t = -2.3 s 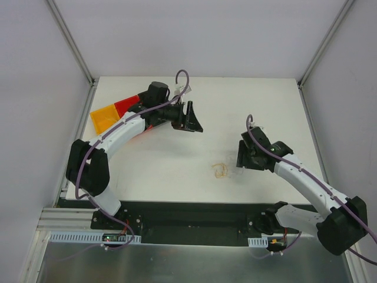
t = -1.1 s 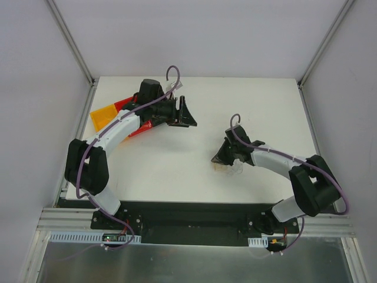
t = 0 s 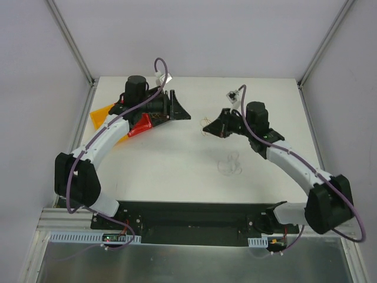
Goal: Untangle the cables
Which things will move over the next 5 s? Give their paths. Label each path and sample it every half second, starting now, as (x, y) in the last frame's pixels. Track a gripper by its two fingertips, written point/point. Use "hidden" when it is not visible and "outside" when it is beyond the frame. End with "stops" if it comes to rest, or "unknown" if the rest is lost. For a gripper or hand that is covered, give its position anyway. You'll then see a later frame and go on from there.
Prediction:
yellow cable: (206, 126) (203, 121) (200, 117) (198, 113) (197, 115) (196, 117) (196, 119) (201, 120) (202, 121) (207, 118) (198, 125)
robot's left gripper: (185, 115)/(191, 115) (182, 113)/(188, 115) (190, 122)/(196, 123) (176, 113)/(185, 113) (187, 117)/(193, 118) (187, 121)/(191, 121) (170, 119)/(171, 119) (173, 111)/(183, 112) (196, 123)/(201, 126) (192, 127)/(193, 127) (183, 119)/(189, 122)
robot's right gripper: (204, 128)/(204, 128) (196, 113)/(196, 113) (195, 119)/(195, 119) (196, 116)/(196, 116) (194, 119)/(194, 119) (187, 123)/(187, 123) (191, 126)/(191, 126) (196, 127)/(196, 127) stops

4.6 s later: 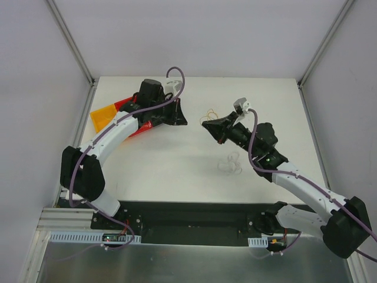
yellow cable: (209, 117) (193, 128) (178, 139) (170, 135) (157, 107) hidden hidden hidden hidden (158, 107) (158, 107)
robot's left gripper: (187, 123)/(188, 123) (178, 114)/(189, 120) (174, 133)/(184, 134) (171, 130)/(172, 130) (154, 94)/(154, 94) (149, 103)/(158, 98) (179, 123)/(188, 123) (188, 125)/(196, 127) (192, 127)/(199, 129) (203, 142)/(210, 143) (211, 150)/(217, 151)
robot's right gripper: (203, 123)/(203, 122) (191, 127)/(191, 127) (176, 145)/(176, 145) (176, 146)/(180, 137) (209, 126)/(218, 121) (213, 124)/(221, 119) (212, 132)/(220, 133) (236, 161)/(246, 165) (238, 169)/(243, 171) (237, 163)/(237, 163) (233, 158)/(233, 158)

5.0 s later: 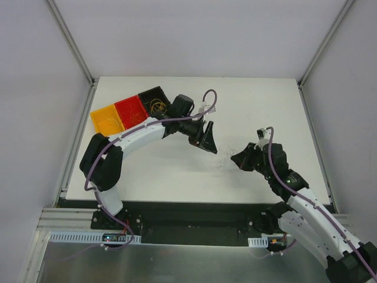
white cable: (226, 159) (215, 158) (215, 160) (215, 162) (214, 162) (211, 154) (209, 155) (210, 154) (209, 149) (202, 153) (187, 152)
robot's left gripper: (211, 149)/(218, 151) (210, 141)/(215, 146) (208, 138)/(214, 144) (207, 145)/(214, 148) (211, 151)/(211, 151) (211, 143)/(211, 144) (213, 147)/(213, 147) (212, 142)/(212, 142) (201, 136)/(201, 137) (194, 130)/(195, 131) (188, 125)/(189, 125)
robot's right gripper: (232, 157)/(232, 157) (220, 158)/(220, 158) (220, 159)/(220, 159) (222, 159)/(222, 159) (220, 162)/(221, 161) (224, 164)/(234, 159) (212, 154)/(221, 149) (203, 147)/(211, 143) (223, 157)/(226, 158) (231, 154)/(231, 154) (191, 160)/(195, 159)

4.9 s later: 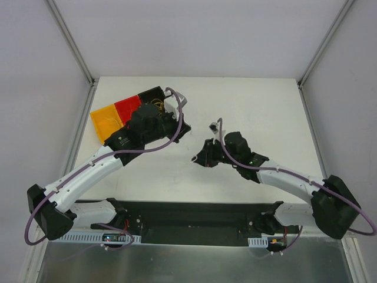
white cable: (187, 152) (189, 153) (192, 154) (191, 154) (189, 154) (188, 154) (185, 153) (158, 138) (121, 120) (115, 122) (116, 127)
robot's left gripper: (190, 127)/(191, 127) (191, 136)/(192, 136) (187, 142)/(188, 143) (170, 150)/(189, 151) (175, 149)/(194, 150) (175, 141)/(193, 147) (180, 150)/(181, 150) (153, 126)/(154, 126) (104, 114)/(105, 114) (103, 114)/(104, 114) (108, 121)/(109, 121)
robot's right gripper: (193, 159)/(195, 158) (220, 141)/(228, 142) (233, 124)/(240, 127) (234, 120)/(242, 122) (238, 118)/(245, 121) stops

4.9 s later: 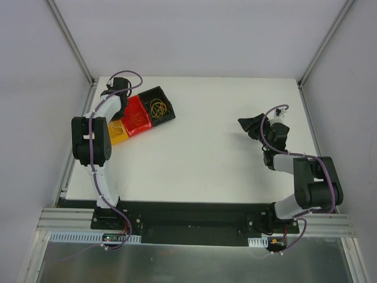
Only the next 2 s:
white cable: (116, 127) (112, 127) (114, 127) (112, 123) (110, 121)
robot's left gripper: (108, 120)/(109, 120) (100, 120)/(115, 119) (113, 105)/(133, 103) (182, 117)/(197, 129) (175, 118)/(191, 140)
robot's right gripper: (240, 119)/(244, 123) (240, 119)/(244, 123) (242, 125)/(248, 128) (252, 149)/(262, 151) (242, 165)/(257, 168)

